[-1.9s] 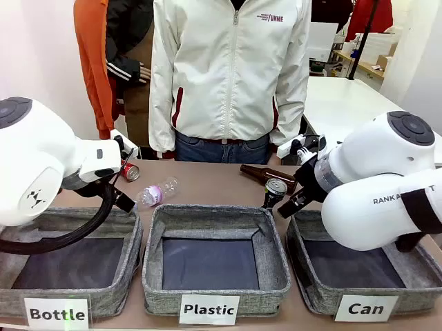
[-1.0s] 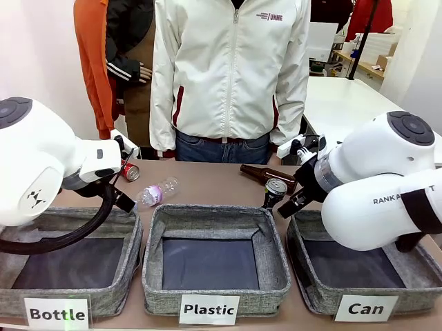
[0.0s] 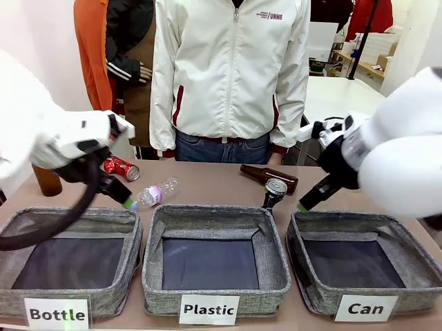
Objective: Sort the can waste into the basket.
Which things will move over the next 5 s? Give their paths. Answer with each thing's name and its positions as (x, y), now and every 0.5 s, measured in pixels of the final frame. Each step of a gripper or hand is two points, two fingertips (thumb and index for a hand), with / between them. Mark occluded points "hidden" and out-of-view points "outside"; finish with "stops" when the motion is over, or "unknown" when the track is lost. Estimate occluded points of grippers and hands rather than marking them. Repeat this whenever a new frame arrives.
small plastic bottle with blue cap: (154, 194) (154, 194) (154, 194) (154, 194) (154, 194) (155, 194) (188, 154) (195, 179) (218, 274) (214, 272) (212, 271)
hand on the left: (173, 172)/(166, 181) (173, 172)/(166, 181) (173, 172)/(166, 181) (172, 163)/(166, 173) (168, 161)/(153, 175) (169, 200)/(140, 203) (188, 142)/(180, 169) (202, 164)/(175, 192) (199, 164)/(174, 200) (168, 153)/(161, 166) (153, 158)/(148, 167)
hand on the right: (267, 168)/(271, 177) (267, 168)/(271, 177) (267, 168)/(271, 177) (267, 168)/(271, 177) (267, 168)/(271, 177) (267, 166)/(271, 176) (267, 166)/(271, 176) (265, 165)/(270, 175) (263, 165)/(268, 175) (252, 165)/(256, 175) (245, 165)/(249, 175)
robot's left gripper: (132, 205)/(107, 189) outside outside outside outside stops
robot's right gripper: (324, 192)/(300, 208) (386, 190)/(370, 185) outside outside outside (409, 175)/(414, 155) (336, 169)/(328, 180) (335, 170)/(328, 180) (322, 169)/(323, 186) (302, 173)/(309, 192) (286, 178)/(294, 196)

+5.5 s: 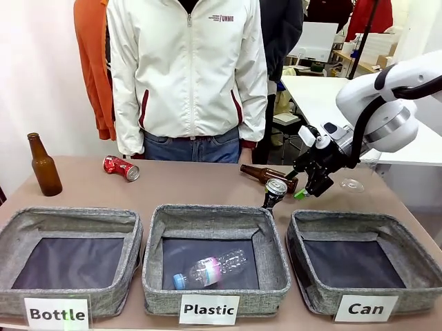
small plastic bottle with blue cap: (211, 270) (211, 270) (211, 270) (211, 270) (211, 270) (211, 270) (211, 270) (221, 274) (234, 279) stops
large clear plastic bottle: (363, 158) (363, 158) (363, 158) (361, 154) (360, 150) (298, 136) (242, 153) (213, 224) (212, 256) (213, 260) (213, 260)
hand on the left: (141, 168)/(135, 177) (141, 168)/(135, 177) (153, 170)/(147, 179) (156, 169)/(149, 178) (158, 167)/(152, 177) (161, 167)/(154, 177) (161, 165)/(155, 175) (161, 162)/(156, 173) (161, 163)/(156, 173) (157, 166)/(150, 176) (147, 169)/(141, 178)
hand on the right: (239, 164)/(242, 174) (240, 162)/(244, 172) (293, 146)/(307, 143) (320, 151)/(337, 143) (347, 157)/(368, 144) (293, 127)/(287, 149) (246, 145)/(223, 167) (239, 154)/(203, 177) (240, 148)/(204, 163) (238, 153)/(234, 159) (236, 160)/(241, 168)
robot's right gripper: (287, 180)/(296, 198) (278, 197)/(292, 214) (269, 200)/(282, 217) (313, 188)/(327, 208) (386, 225)/(406, 250) (431, 229)/(441, 243) (421, 226)/(431, 239) (367, 188)/(370, 211) (331, 162)/(334, 187) (315, 168)/(320, 192) (291, 178)/(299, 200)

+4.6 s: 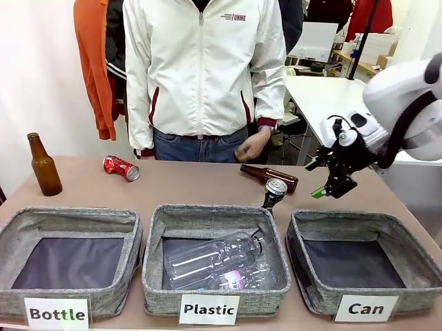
brown glass bottle: (44, 166) (44, 166) (44, 166) (44, 166) (44, 166) (44, 166) (48, 166) (65, 168) (82, 169) (103, 168) (139, 161)
crushed black can: (273, 197) (273, 197) (273, 197) (273, 197) (273, 197) (272, 197) (273, 196) (277, 192) (280, 187) (295, 188) (355, 209)
hand on the left: (155, 167)/(149, 177) (145, 169)/(139, 178) (140, 170)/(134, 179) (139, 170)/(133, 179) (139, 170)/(133, 179) (138, 167)/(131, 177) (135, 166)/(126, 176) (126, 168)/(114, 178) (116, 170)/(102, 181) (116, 168)/(102, 182) (151, 153)/(154, 173)
hand on the right: (237, 154)/(241, 159) (236, 162)/(240, 170) (233, 164)/(238, 173) (234, 165)/(238, 174) (235, 163)/(240, 173) (241, 165)/(246, 175) (246, 166)/(251, 176) (248, 167)/(253, 176) stops
robot's right gripper: (308, 170)/(314, 195) (291, 178)/(299, 200) (285, 186)/(295, 207) (275, 193)/(284, 213) (267, 198)/(277, 216) (260, 197)/(272, 214) (257, 199)/(267, 211) (259, 204)/(262, 208) (259, 204)/(261, 206) (275, 189)/(275, 189) (345, 225)/(345, 225)

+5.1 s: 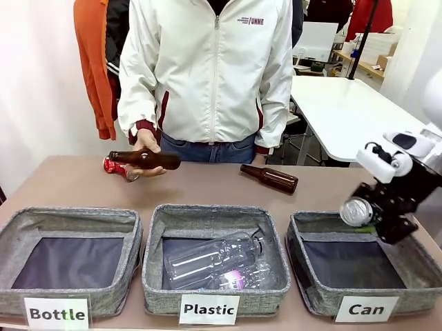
brown glass bottle: (146, 159) (105, 197) (98, 261) stops
crushed black can: (367, 213) (370, 226) (360, 223) (366, 265) (367, 273) stops
hand on the left: (158, 150)/(164, 171) (124, 184)/(90, 196) (114, 250)/(79, 268) (123, 220)/(86, 235) (175, 158)/(169, 163) (170, 164)/(164, 174) (157, 165)/(151, 175) (157, 167)/(150, 176) (157, 167)/(151, 177) (164, 166)/(158, 176) (174, 164)/(168, 173)
hand on the right: (251, 168)/(256, 177) (251, 167)/(255, 177) (253, 163)/(258, 173) (260, 165)/(265, 175) (271, 170)/(275, 179) (258, 167)/(262, 177) (244, 165)/(249, 174) (244, 164)/(249, 174) (244, 159)/(248, 168) (246, 155)/(248, 166) (250, 158)/(255, 175)
robot's left gripper: outside outside outside outside outside outside outside outside outside outside (41, 147)/(29, 155)
robot's right gripper: (357, 235)/(357, 235) (369, 247)/(371, 250) (361, 236)/(367, 246) (360, 228)/(373, 249) (356, 223)/(369, 244) (331, 187)/(342, 186) (313, 194)/(319, 177) stops

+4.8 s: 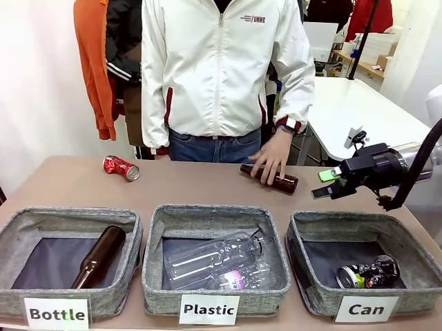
brown glass bottle: (271, 178) (261, 167) (233, 126) (221, 133) (157, 171) (81, 231) (66, 253) (69, 257) (74, 257) stops
hand on the left: (171, 165)/(164, 175) (180, 161)/(174, 170) (213, 118)/(218, 146) (227, 118)/(228, 146) (171, 155)/(149, 177) (106, 210)/(70, 223) (89, 237)/(53, 247) (84, 227)/(49, 235) (145, 166)/(132, 175) (159, 158)/(152, 168) (157, 166)/(151, 175)
hand on the right: (250, 158)/(252, 175) (249, 159)/(258, 174) (237, 118)/(224, 131) (239, 130)/(226, 151) (245, 154)/(249, 159) (256, 161)/(261, 168) (258, 162)/(263, 169) (255, 162)/(260, 169) (249, 163)/(254, 172) stops
robot's left gripper: outside (80, 159)/(58, 160) (82, 154)/(60, 157) (123, 136)/(96, 143) (68, 130)/(46, 142) outside outside outside (4, 135)/outside (82, 128)/(52, 139) (129, 147)/(101, 151)

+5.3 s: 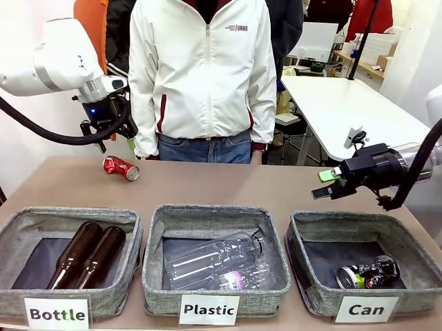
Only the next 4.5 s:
hand on the left: (156, 171)/(150, 180) (158, 171)/(152, 180) (164, 169)/(157, 178) (171, 166)/(165, 176) (179, 163)/(172, 174) stops
hand on the right: (251, 166)/(255, 175) (252, 165)/(257, 174) (256, 165)/(261, 174) (263, 165)/(267, 175) (269, 165)/(273, 175) stops
robot's left gripper: (135, 149)/(108, 152) (136, 150)/(109, 152) (104, 152)/(89, 142) (104, 145)/(113, 132) (101, 142)/(119, 132) (108, 151)/(124, 140) (114, 171)/(130, 160) (122, 178)/(137, 167) (127, 175)/(132, 172) (128, 174)/(130, 173)

